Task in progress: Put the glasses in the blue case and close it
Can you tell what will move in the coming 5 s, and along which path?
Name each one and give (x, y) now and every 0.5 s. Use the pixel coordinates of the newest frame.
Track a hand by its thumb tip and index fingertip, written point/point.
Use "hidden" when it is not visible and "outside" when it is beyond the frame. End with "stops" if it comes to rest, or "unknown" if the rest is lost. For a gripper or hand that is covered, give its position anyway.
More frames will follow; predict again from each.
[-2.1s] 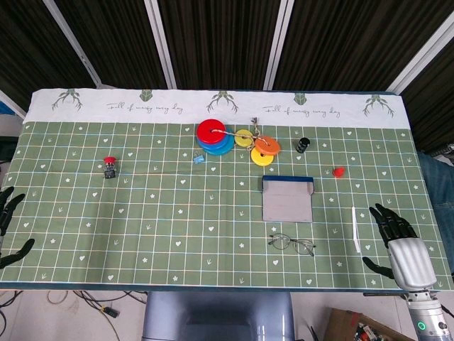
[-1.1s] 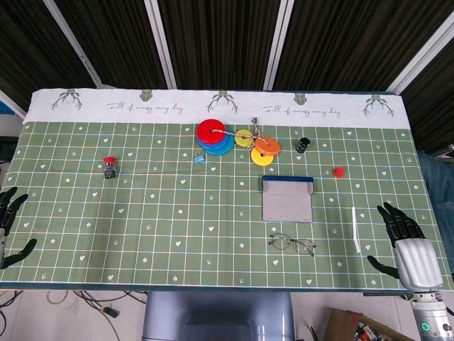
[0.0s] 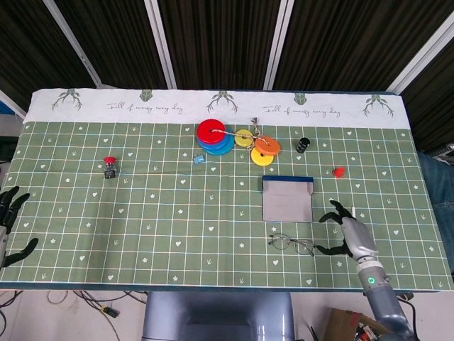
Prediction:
thin-framed glasses: (292, 244) (292, 244) (291, 243) (289, 239) (289, 238) (289, 237) (289, 235) (289, 232) (291, 214) (293, 195) (288, 192)
right robot hand: (316, 247)/(320, 221) (302, 245)/(306, 228) (291, 242)/(294, 230) (288, 238)/(291, 232) (288, 237)/(291, 233) (289, 236)/(291, 233) (289, 235)/(291, 233) (290, 232)/(292, 229) (292, 214)/(294, 211) (295, 194)/(296, 191) (289, 190)/(290, 187)

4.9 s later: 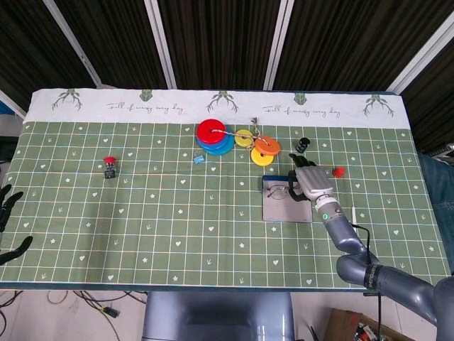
right robot hand: (290, 190)/(292, 188) (286, 189)/(287, 187) (286, 187)/(287, 185) (288, 188)/(288, 185) (287, 192)/(284, 169) (292, 203)/(286, 174) (297, 211)/(288, 185) (296, 214)/(287, 191) (295, 211)/(285, 189) (294, 209)/(284, 185) (297, 205)/(288, 183)

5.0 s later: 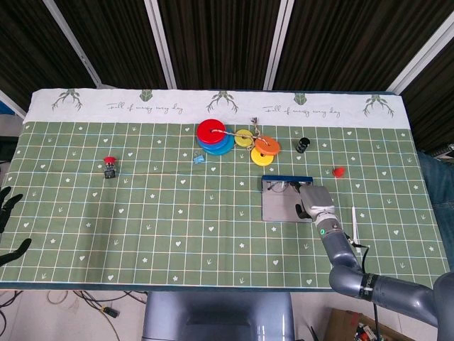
blue glasses case: (287, 199) (287, 199) (287, 199) (287, 199) (287, 199) (287, 199) (287, 199) (287, 197) (287, 193) (286, 189) (285, 184)
right robot hand: (297, 205)/(289, 183) (294, 213)/(288, 180) (293, 224)/(283, 186) (291, 225)/(281, 190) (290, 225)/(282, 192) (289, 224)/(283, 194) (290, 223)/(284, 196) (289, 221)/(284, 196) (289, 218)/(284, 197) (288, 212)/(283, 195) (285, 202)/(281, 187)

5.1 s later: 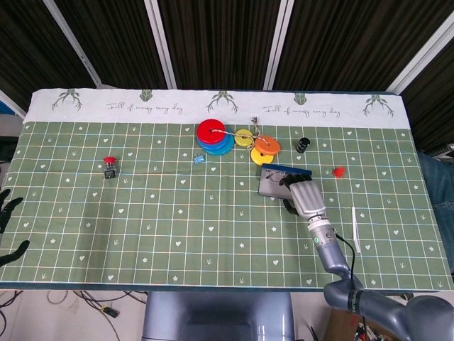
thin-framed glasses: (287, 178) (287, 178) (287, 178) (283, 184) (274, 196) (266, 205) hidden hidden hidden hidden hidden
blue glasses case: (285, 183) (285, 182) (285, 183) (282, 186) (274, 197) (266, 203) (266, 199) (270, 196) stops
right robot hand: (284, 200)/(280, 185) (282, 199)/(282, 192) (282, 200)/(282, 196) (281, 202)/(280, 199) (274, 208)/(274, 205) (267, 209)/(266, 204) (268, 196)/(266, 191) (272, 192)/(270, 184) (272, 192)/(267, 169) (273, 196)/(275, 149) (321, 223)/(327, 172)

